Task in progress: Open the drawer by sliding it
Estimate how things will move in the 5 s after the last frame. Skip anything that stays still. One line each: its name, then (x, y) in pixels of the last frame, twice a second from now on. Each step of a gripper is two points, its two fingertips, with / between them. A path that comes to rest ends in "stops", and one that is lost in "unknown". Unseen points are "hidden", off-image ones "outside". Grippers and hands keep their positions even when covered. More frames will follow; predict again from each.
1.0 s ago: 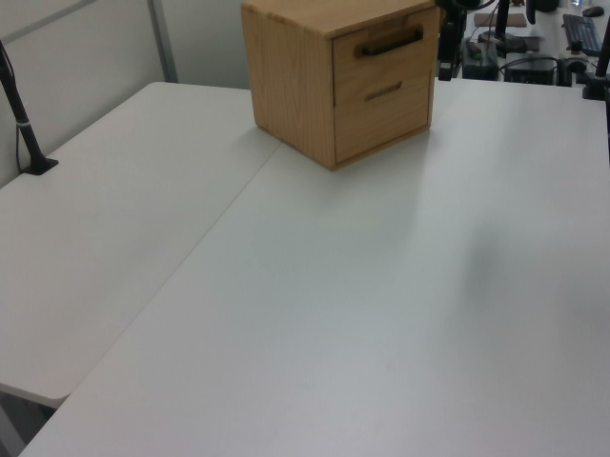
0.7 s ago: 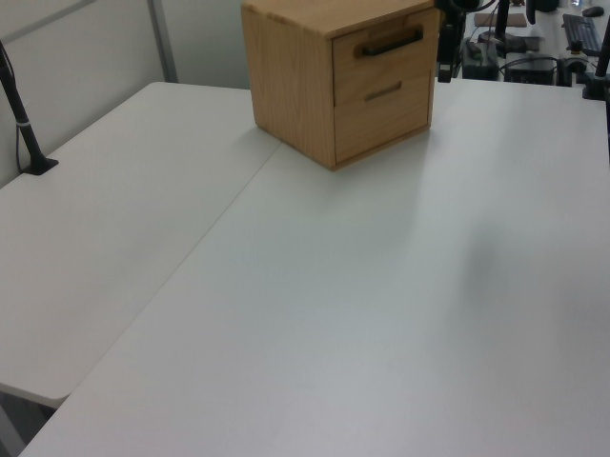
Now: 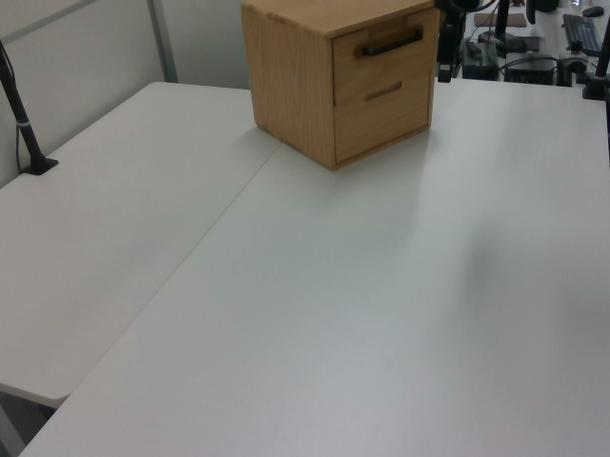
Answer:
wooden drawer with black handle: (356, 45) (356, 45) (356, 45) (356, 45) (356, 45) (356, 45) (356, 45) (356, 45) (359, 46) (376, 53) (390, 58)
gripper: (452, 61)/(444, 81) (452, 61)/(444, 81) (454, 57)/(436, 75) (434, 55)/(397, 58) (422, 55)/(396, 46) (412, 48)/(397, 37) (408, 48)/(399, 40) (403, 50)/(396, 44) (409, 51)/(401, 46) (428, 58)/(420, 54) (446, 63)/(438, 60)

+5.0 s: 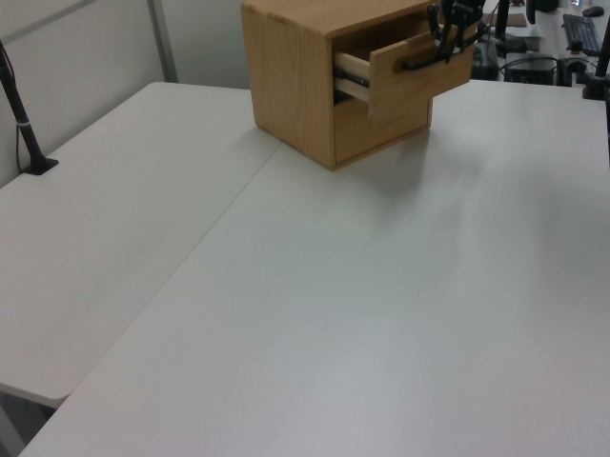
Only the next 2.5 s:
wooden drawer with black handle: (390, 58) (409, 66) (422, 71) stops
gripper: (446, 63)/(438, 60) (471, 70)/(462, 67) (495, 67)/(466, 59) (491, 40)/(447, 29) (452, 60)/(414, 61) (444, 77)/(423, 96)

